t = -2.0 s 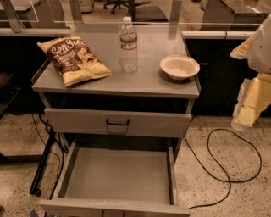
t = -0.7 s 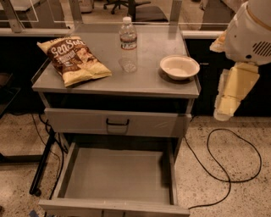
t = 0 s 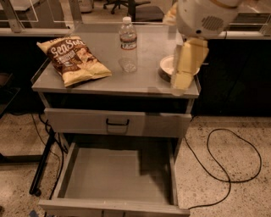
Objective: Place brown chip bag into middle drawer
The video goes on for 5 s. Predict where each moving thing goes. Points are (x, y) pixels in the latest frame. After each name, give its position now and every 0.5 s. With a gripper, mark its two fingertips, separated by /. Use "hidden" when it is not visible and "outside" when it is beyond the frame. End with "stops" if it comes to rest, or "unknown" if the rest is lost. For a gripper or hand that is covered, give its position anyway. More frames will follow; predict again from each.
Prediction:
yellow two-finger gripper: (177, 92)/(164, 22) (164, 88)/(147, 18) (138, 76)/(122, 5) (113, 66)/(97, 0) (102, 63)/(84, 1) (93, 58)/(77, 0) (81, 51)/(65, 0) (77, 51)/(60, 0) (76, 51)/(59, 1) (82, 57)/(66, 11) (85, 62)/(68, 18)

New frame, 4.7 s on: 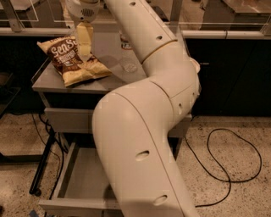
brown chip bag: (74, 61) (74, 61) (74, 61) (74, 61) (74, 61) (73, 62) (71, 59) (71, 56) (71, 54) (70, 52) (67, 47)
yellow two-finger gripper: (84, 59)/(68, 14) (85, 64)/(68, 20) (86, 69)/(68, 25) (85, 75)/(69, 33) (85, 77)/(69, 38) (84, 79)/(70, 43) (79, 75)/(71, 53) (76, 70)/(72, 61) (75, 67)/(72, 62) (74, 64)/(72, 60) (72, 58)/(69, 53)

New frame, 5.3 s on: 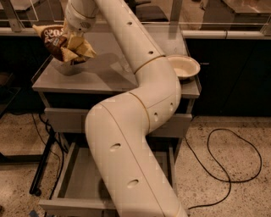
brown chip bag: (65, 43) (63, 42) (60, 40) (59, 41) (59, 46) (60, 45) (61, 44) (65, 57) (68, 67) (75, 81) (80, 100)
yellow two-finger gripper: (70, 53)/(68, 48) (68, 51)/(66, 46) (65, 49)/(64, 44) (64, 49)/(62, 44) (64, 53)/(62, 48) (64, 53)/(62, 48) (64, 53)/(62, 47) (67, 66)/(65, 60) (70, 76)/(68, 70) (76, 91)/(75, 84) (80, 110)/(78, 104)

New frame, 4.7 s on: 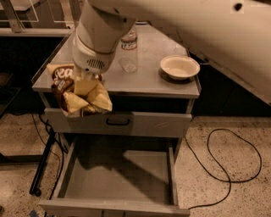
brown chip bag: (79, 90) (80, 105) (82, 121) (84, 138) (88, 148) (92, 154) (96, 160) (101, 164) (108, 167) (114, 169) (116, 171)
yellow two-finger gripper: (79, 101)/(77, 95) (80, 115)/(79, 109) (82, 131)/(80, 125) (84, 147)/(82, 141) (87, 156)/(86, 150) (91, 161)/(89, 156) (95, 166)/(93, 161) (100, 169)/(98, 165) (107, 172)/(105, 167) (113, 174)/(111, 170) (115, 176)/(113, 171)

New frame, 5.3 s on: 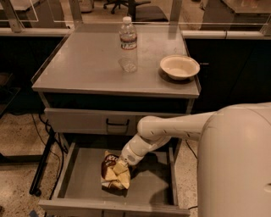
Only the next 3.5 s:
brown chip bag: (116, 172) (115, 173) (115, 176) (116, 178) (116, 178) (116, 179) (114, 181) (113, 182)
yellow two-finger gripper: (114, 176)/(113, 172) (113, 177)/(112, 173) (115, 181)/(113, 176) (115, 183)/(113, 179) (115, 183)/(113, 179) (114, 185)/(113, 177) (110, 190)/(112, 172) (107, 194)/(111, 169)

